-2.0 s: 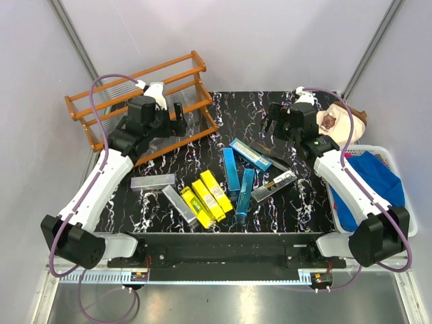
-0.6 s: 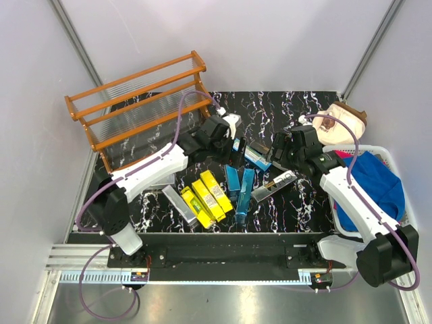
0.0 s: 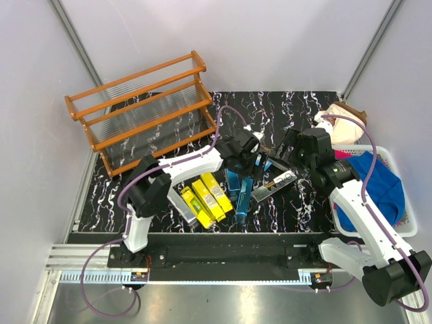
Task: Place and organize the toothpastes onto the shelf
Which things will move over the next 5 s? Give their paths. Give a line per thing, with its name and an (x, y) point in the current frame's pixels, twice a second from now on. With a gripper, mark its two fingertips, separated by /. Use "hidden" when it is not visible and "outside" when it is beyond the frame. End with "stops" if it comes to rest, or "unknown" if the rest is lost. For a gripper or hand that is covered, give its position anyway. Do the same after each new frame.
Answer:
blue toothpaste box: (245, 196) (244, 196) (243, 197) (241, 188) (232, 165) (180, 124) (167, 108) (169, 105) stops
robot's left gripper: (244, 173)/(261, 179) (246, 172)/(261, 177) (240, 176)/(255, 182) (245, 180)/(253, 183) (237, 144)/(245, 146) (170, 109)/(176, 105) (159, 96)/(163, 90) (161, 92)/(164, 87) (161, 92)/(165, 86) stops
robot's right gripper: (277, 149)/(299, 158) (277, 149)/(299, 158) (276, 150)/(298, 158) (275, 151)/(297, 159) (271, 141)/(293, 147) (242, 118)/(259, 123) (199, 114)/(205, 123) (191, 115)/(191, 126) (189, 120)/(191, 131) (186, 124)/(185, 133) (186, 125)/(185, 129)

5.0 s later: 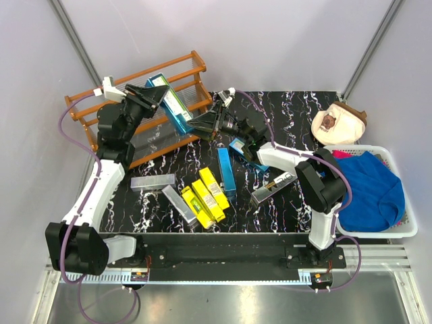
blue toothpaste box: (170, 104) (173, 107) (205, 119) (206, 123) (194, 103) (196, 94) (198, 91) stops
robot's left gripper: (164, 90)/(167, 86) (161, 98)/(169, 85) (138, 103)/(158, 92) (131, 119)/(155, 109) (132, 126)/(156, 118) (130, 131)/(155, 122) (132, 134)/(156, 125) (133, 135)/(157, 126) (135, 136)/(159, 128) (148, 135)/(171, 129) (194, 141)/(216, 140)
robot's right gripper: (186, 124)/(185, 129) (187, 126)/(187, 130) (216, 132)/(218, 137) (218, 138)/(223, 142) (204, 113)/(208, 118) (205, 104)/(208, 109) (205, 100)/(208, 106) (205, 99)/(209, 110) (207, 100)/(213, 113) (218, 104)/(227, 117) (251, 135)/(268, 144)

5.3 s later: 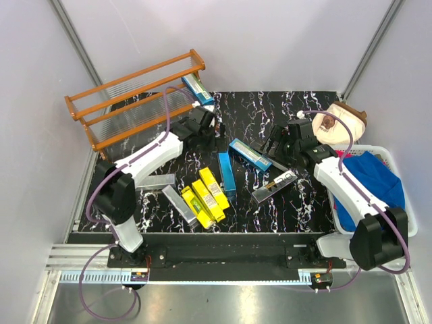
blue toothpaste box: (227, 173) (227, 174) (227, 173) (219, 152) (197, 112) (173, 99) (168, 95) (169, 96) (172, 101) (185, 110) (190, 124)
robot's left gripper: (203, 150)/(225, 150) (216, 161)/(235, 162) (225, 167)/(233, 168) (226, 149)/(234, 150) (179, 96)/(186, 93) (164, 89)/(167, 85) (163, 85)/(166, 82) (165, 86)/(167, 83) (163, 93)/(170, 84) (139, 111)/(159, 101) (131, 123)/(154, 114)
robot's right gripper: (261, 149)/(280, 158) (262, 149)/(281, 158) (262, 150)/(281, 158) (258, 138)/(277, 146) (232, 110)/(248, 115) (196, 115)/(200, 122) (190, 115)/(191, 125) (189, 115)/(188, 118) (188, 119)/(188, 123) (204, 125)/(206, 129) (206, 135)/(209, 139)

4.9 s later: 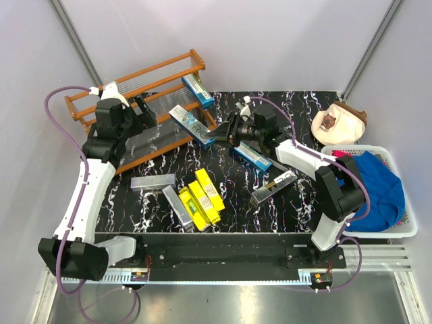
blue toothpaste box: (192, 126) (184, 115) (189, 103) (188, 99) stops
robot's left gripper: (131, 123)/(154, 114) (133, 124)/(156, 115) (133, 123)/(156, 115) (133, 124)/(156, 116) (133, 126)/(155, 117) (133, 128)/(156, 120) (136, 129)/(159, 121) (165, 131)/(187, 126) (201, 137)/(221, 135) (200, 136)/(220, 133) (196, 135)/(217, 132)
robot's right gripper: (207, 137)/(210, 141) (197, 125)/(200, 129) (199, 114)/(201, 118) (198, 109)/(200, 114) (197, 106)/(200, 113) (199, 101)/(203, 113) (208, 110)/(218, 121) (241, 140)/(259, 147) (257, 158)/(277, 163) (253, 161)/(273, 163) (244, 162)/(262, 162)

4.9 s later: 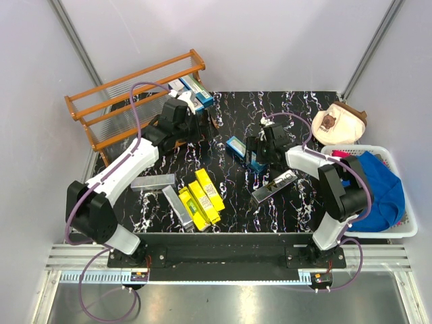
blue toothpaste box: (246, 155) (243, 156) (242, 152) (233, 137) (223, 138) (217, 134) (194, 119) (168, 106) (164, 105) (163, 103) (165, 109)
robot's left gripper: (197, 135)/(217, 132) (186, 137)/(205, 131) (190, 139)/(207, 132) (207, 138)/(219, 129) (217, 136)/(225, 128) (221, 132)/(224, 127) (189, 110)/(192, 106) (162, 97)/(164, 93) (163, 98)/(164, 95) (163, 97)/(163, 93) (155, 106)/(163, 95)
robot's right gripper: (245, 160)/(263, 160) (244, 169)/(255, 169) (244, 162)/(254, 162) (235, 146)/(245, 146) (227, 150)/(237, 149) (223, 151)/(236, 149) (208, 125)/(225, 122) (186, 123)/(193, 129) (181, 117)/(183, 123) (181, 119)/(181, 122) (180, 123)/(181, 127)

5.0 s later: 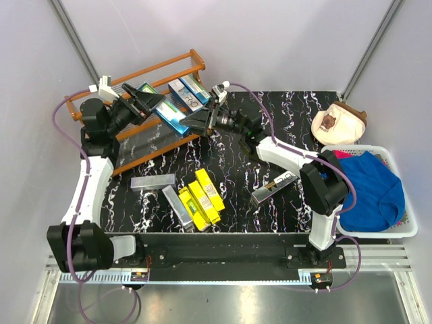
blue toothpaste box: (165, 109) (169, 128) (170, 127) (174, 117) (178, 104) stops
robot's left gripper: (155, 106)/(163, 95) (121, 129)/(142, 117) (117, 134)/(139, 122) (119, 136)/(141, 125) (119, 136)/(141, 125) (120, 137)/(141, 126) (120, 137)/(141, 126) (120, 137)/(142, 126) (123, 138)/(145, 128) (168, 138)/(190, 135) (242, 152)/(261, 160)
robot's right gripper: (180, 123)/(181, 127) (185, 140)/(188, 143) (182, 136)/(186, 140) (186, 126)/(189, 130) (186, 114)/(189, 119) (185, 113)/(188, 118) (183, 108)/(188, 118) (186, 112)/(194, 124) (201, 120)/(211, 131) (239, 132)/(255, 141) (277, 148)/(291, 163)

